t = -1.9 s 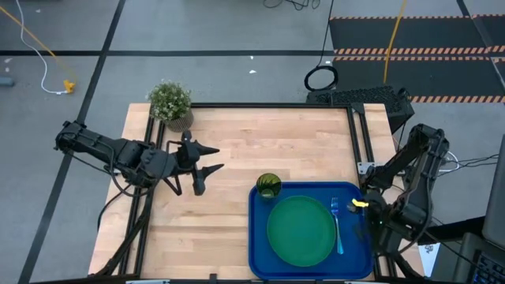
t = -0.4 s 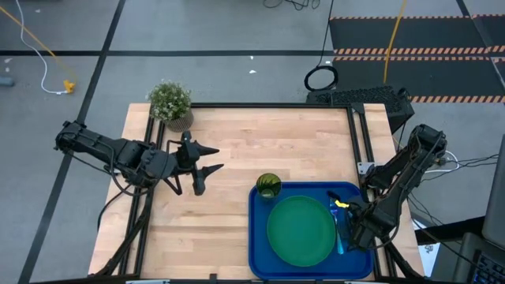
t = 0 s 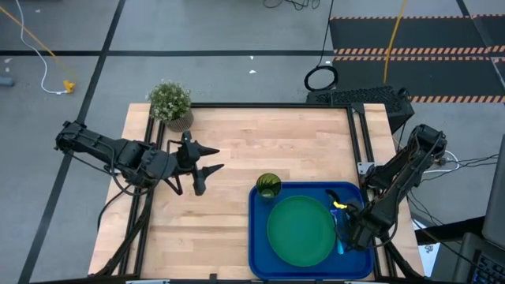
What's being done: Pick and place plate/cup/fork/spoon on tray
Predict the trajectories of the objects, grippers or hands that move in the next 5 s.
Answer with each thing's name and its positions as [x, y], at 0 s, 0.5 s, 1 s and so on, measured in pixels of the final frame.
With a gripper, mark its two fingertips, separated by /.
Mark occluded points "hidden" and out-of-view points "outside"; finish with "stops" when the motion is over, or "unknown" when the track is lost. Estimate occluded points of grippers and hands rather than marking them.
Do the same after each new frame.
spoon with light blue handle: [342, 215] [344, 218] [344, 218] [344, 218] [345, 219] [345, 220] [346, 221] stops
robot's right gripper: [353, 230]/[355, 229] [350, 231]/[358, 228] [340, 218]/[343, 217] [346, 229]/[346, 229] [350, 232]/[350, 232] [352, 240]/[352, 240] [353, 243]/[353, 243] [357, 249]/[357, 249] [345, 230]/[345, 230] [346, 212]/[346, 211] [342, 211]/[342, 211]

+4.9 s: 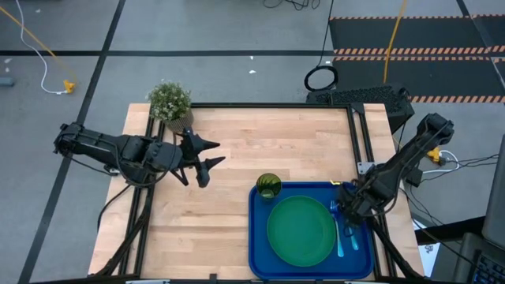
robot's left gripper: [220, 145]/[225, 157] [220, 150]/[225, 161] [220, 151]/[225, 163] [220, 151]/[225, 164] [220, 151]/[225, 164] [220, 151]/[225, 164] [220, 152]/[225, 165] [220, 154]/[224, 167] [220, 154]/[224, 167] stops
robot's right gripper: [344, 210]/[344, 210] [342, 209]/[342, 209] [344, 211]/[344, 211] [343, 213]/[343, 213] [343, 214]/[343, 214] [343, 215]/[343, 215] [339, 222]/[339, 222] [345, 241]/[345, 241] [347, 245]/[347, 245] [348, 242]/[348, 242] [347, 240]/[347, 240]

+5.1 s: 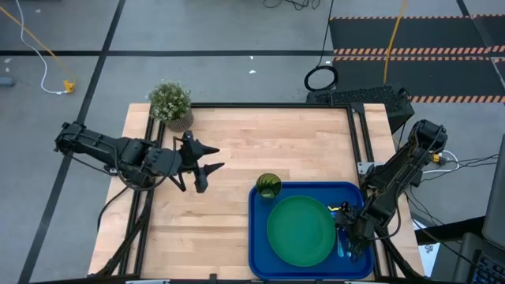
robot's right gripper: [347, 240]/[347, 240] [346, 240]/[346, 240] [348, 239]/[348, 239] [349, 238]/[349, 238] [349, 237]/[349, 237] [350, 236]/[350, 236] [348, 227]/[348, 227] [345, 230]/[345, 230] [350, 240]/[350, 240] [349, 245]/[349, 245] [348, 253]/[348, 253]

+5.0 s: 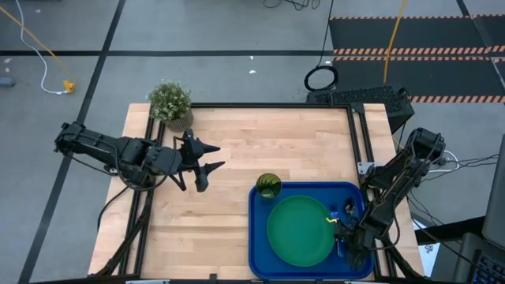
robot's right gripper: [348, 253]/[348, 253] [350, 257]/[350, 257] [348, 251]/[348, 251] [356, 212]/[356, 212] [352, 212]/[352, 212] [349, 214]/[349, 214] [347, 213]/[347, 213] [345, 212]/[345, 212] [344, 212]/[344, 212] [343, 215]/[343, 215] [342, 208]/[342, 208]

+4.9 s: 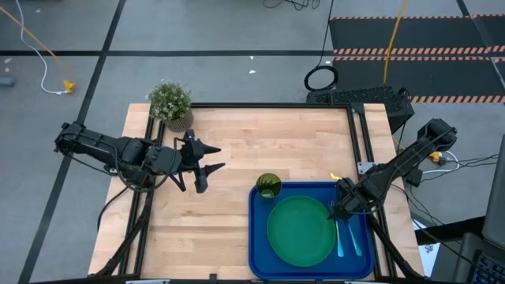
robot's right gripper: [342, 208]/[342, 208] [342, 208]/[342, 208] [342, 209]/[342, 209] [344, 208]/[344, 208] [343, 207]/[343, 207] [344, 206]/[344, 206] [347, 206]/[347, 206] [347, 206]/[347, 206] [350, 222]/[350, 222] [355, 231]/[355, 231] [353, 234]/[353, 234]

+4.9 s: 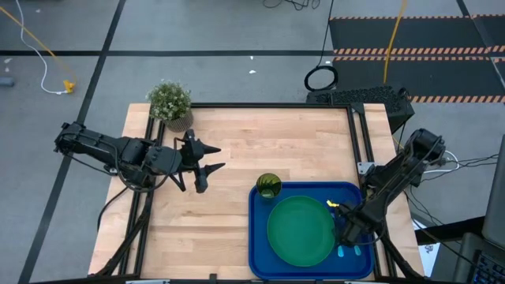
robot's left gripper: [221, 150]/[225, 163] [221, 150]/[225, 163] [221, 150]/[225, 163] [221, 150]/[225, 164] [221, 150]/[225, 164] [221, 150]/[225, 164] [221, 150]/[225, 164] [221, 150]/[225, 164] [221, 150]/[225, 164] [221, 150]/[225, 163] [216, 139]/[223, 151]
robot's right gripper: [353, 234]/[353, 234] [353, 237]/[353, 237] [353, 237]/[353, 237] [353, 236]/[353, 236] [351, 237]/[351, 237] [353, 240]/[353, 240] [352, 240]/[352, 240] [352, 240]/[352, 240] [348, 239]/[348, 239] [338, 222]/[338, 222] [327, 188]/[327, 188]

